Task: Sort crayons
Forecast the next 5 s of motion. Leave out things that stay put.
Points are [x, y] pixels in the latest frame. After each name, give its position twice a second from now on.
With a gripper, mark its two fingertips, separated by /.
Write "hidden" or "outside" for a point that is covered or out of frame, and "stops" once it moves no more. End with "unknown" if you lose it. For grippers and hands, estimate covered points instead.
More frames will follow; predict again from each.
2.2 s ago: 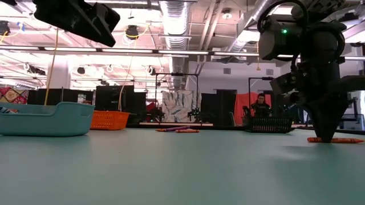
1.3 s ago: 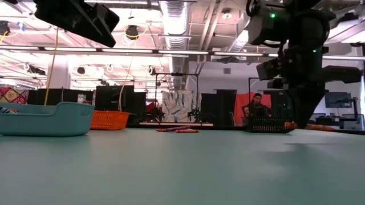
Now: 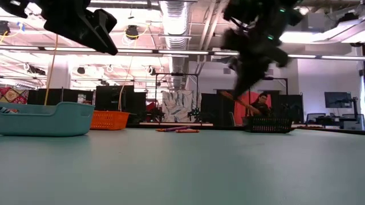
orange crayon: [241, 103] [188, 56] [176, 46] [145, 58] [131, 61] [139, 60] [134, 55] [131, 44] [130, 32] [128, 32] [127, 36]
robot's left gripper: [117, 52]/[109, 51] [108, 63]/[99, 64] [108, 63]/[99, 63] [108, 63]/[100, 63] [108, 70]/[103, 71] [105, 80]/[103, 83] [104, 80]/[104, 82] [120, 52]/[121, 53] [123, 34]/[125, 33] [129, 34]/[132, 34] [131, 33]/[131, 33]
robot's right gripper: [236, 101]/[236, 101] [184, 50]/[184, 50] [174, 37]/[174, 37] [144, 51]/[144, 51] [131, 53]/[131, 53] [137, 52]/[137, 52] [135, 44]/[135, 44] [131, 28]/[131, 28] [129, 22]/[129, 22] stops

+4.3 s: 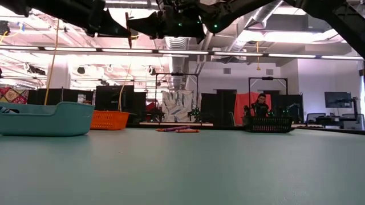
orange crayon: [128, 30] [127, 34] [127, 39] [112, 69] [111, 85] [106, 100] [105, 101] [103, 101] hidden hidden hidden
robot's left gripper: [129, 34]/[131, 33] [130, 33]/[132, 33] [130, 39]/[130, 39] [115, 69]/[115, 69] [112, 86]/[112, 86] [108, 100]/[108, 100] [105, 103]/[105, 103] [99, 105]/[99, 105] [102, 106]/[102, 106] [102, 111]/[101, 113] [103, 110]/[102, 112]
robot's right gripper: [128, 21]/[128, 21] [127, 23]/[127, 23] [129, 33]/[129, 33] [140, 61]/[140, 65] [151, 77]/[149, 81] [170, 78]/[164, 83] [207, 88]/[199, 93] [217, 88]/[208, 93] [230, 83]/[219, 89] [249, 83]/[235, 87] [256, 85]/[243, 87]

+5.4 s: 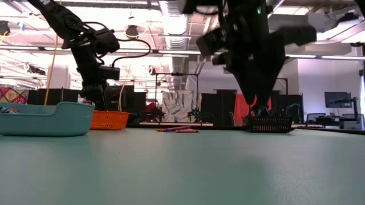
robot's right gripper: [267, 103]/[254, 102] [256, 102]/[247, 101] [272, 111]/[264, 110] [257, 110]/[250, 111] [265, 79]/[257, 82] [228, 57]/[223, 62] [202, 49]/[201, 54] [195, 40]/[195, 45] [192, 36]/[194, 42] [194, 30]/[197, 37] [194, 28]/[198, 35]

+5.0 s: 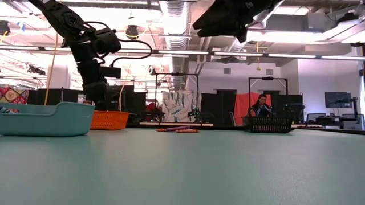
robot's right gripper: [194, 28]/[198, 35] [196, 28]/[198, 35] [194, 50]/[196, 55] [205, 82]/[203, 83] [199, 68]/[195, 72] [200, 66]/[196, 70] [187, 58]/[186, 62] [169, 72]/[171, 74] [153, 55]/[157, 59] [155, 55]/[161, 60] [158, 63]/[164, 67]

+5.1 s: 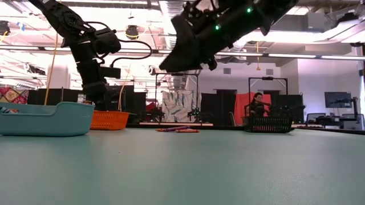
orange crayon: hidden hidden hidden hidden hidden hidden hidden [352, 132] [320, 112] [284, 95] [250, 90]
red-orange crayon: hidden hidden hidden hidden hidden hidden hidden hidden [356, 142] [336, 139] [323, 138]
robot's right gripper: [161, 67]/[167, 71] [223, 92]/[223, 93] [343, 92]/[326, 92] outside outside outside outside [360, 131]/[359, 131] [304, 105]/[304, 105] [267, 85]/[267, 85] [243, 77]/[243, 77]

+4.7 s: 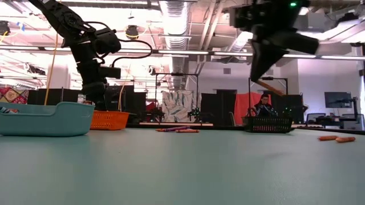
orange crayon: [269, 88] [237, 91] [200, 78] [167, 55] [163, 46] [163, 43] [163, 44] [115, 97] [104, 106] hidden hidden
red-orange crayon: [328, 138] [320, 137] [317, 137] stops
light orange crayon: [346, 140] [335, 139] [329, 138] stops
robot's left gripper: [106, 108]/[106, 110] [109, 109]/[110, 110] [129, 97]/[132, 96] [148, 78]/[149, 75] [162, 48]/[160, 44] [166, 48]/[165, 46] [166, 46]/[166, 46] [126, 94]/[126, 94] [104, 109]/[104, 109] [104, 109]/[103, 112] [137, 80]/[137, 80]
robot's right gripper: [255, 79]/[255, 79] [235, 83]/[235, 83] [177, 63]/[177, 63] [163, 39]/[163, 39] [160, 30]/[160, 30] [159, 28]/[159, 28] [163, 35]/[163, 35] [188, 72]/[190, 72] [215, 92]/[214, 92] [225, 93]/[221, 94] [263, 96]/[255, 98]

